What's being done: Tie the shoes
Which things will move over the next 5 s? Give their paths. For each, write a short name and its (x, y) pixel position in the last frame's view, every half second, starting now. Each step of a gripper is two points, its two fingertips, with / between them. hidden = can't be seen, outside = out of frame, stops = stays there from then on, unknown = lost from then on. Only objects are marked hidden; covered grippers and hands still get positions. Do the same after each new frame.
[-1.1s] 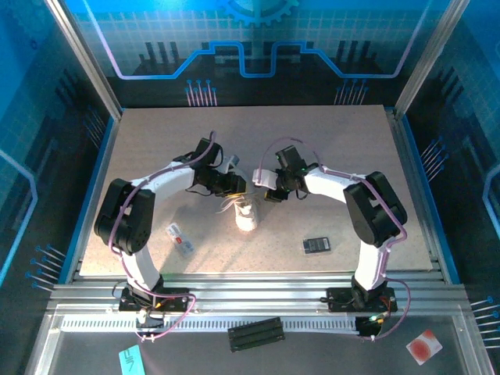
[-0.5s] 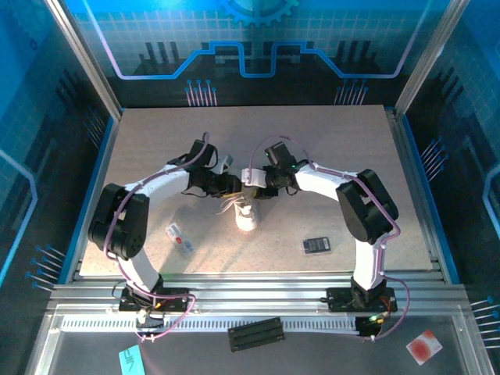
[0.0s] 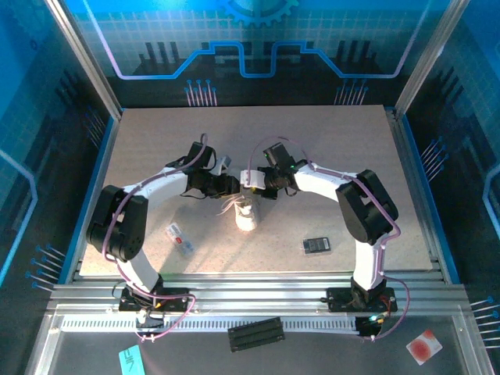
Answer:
robot's left gripper: (234, 193)/(240, 191) (228, 189)/(235, 187) (218, 195)/(226, 192) (221, 194)/(228, 190) (223, 194)/(230, 189) (222, 197)/(228, 191) (221, 197)/(227, 193) (218, 197)/(224, 192) (219, 196)/(226, 191) (228, 193)/(230, 191) (222, 194)/(222, 194)
robot's right gripper: (253, 189)/(253, 189) (261, 185)/(261, 185) (269, 192)/(271, 180) (262, 186)/(268, 182) (259, 192)/(264, 193) (266, 188)/(270, 181) (258, 201)/(259, 193) (253, 202)/(254, 193) (256, 199)/(256, 199) (261, 196)/(261, 196) (264, 194)/(264, 194)

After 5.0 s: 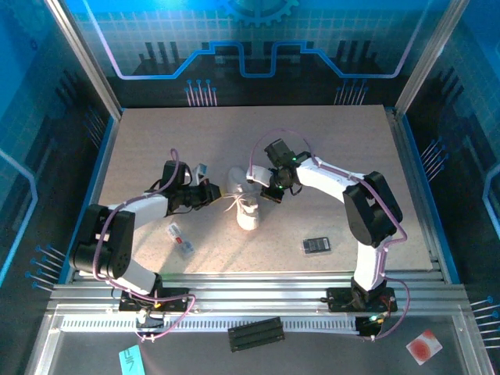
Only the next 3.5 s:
robot's left gripper: (222, 194)/(222, 194) (216, 206)/(216, 206) (209, 211)/(214, 209) (202, 186)/(210, 182) (206, 185)/(216, 183) (155, 166)/(183, 165) (157, 190)/(184, 190) (168, 180)/(193, 182)
robot's right gripper: (264, 194)/(264, 194) (264, 200)/(264, 200) (270, 203)/(275, 196) (272, 175)/(283, 166) (285, 174)/(299, 167) (336, 178)/(367, 173) (336, 200)/(364, 198) (326, 182)/(353, 179)

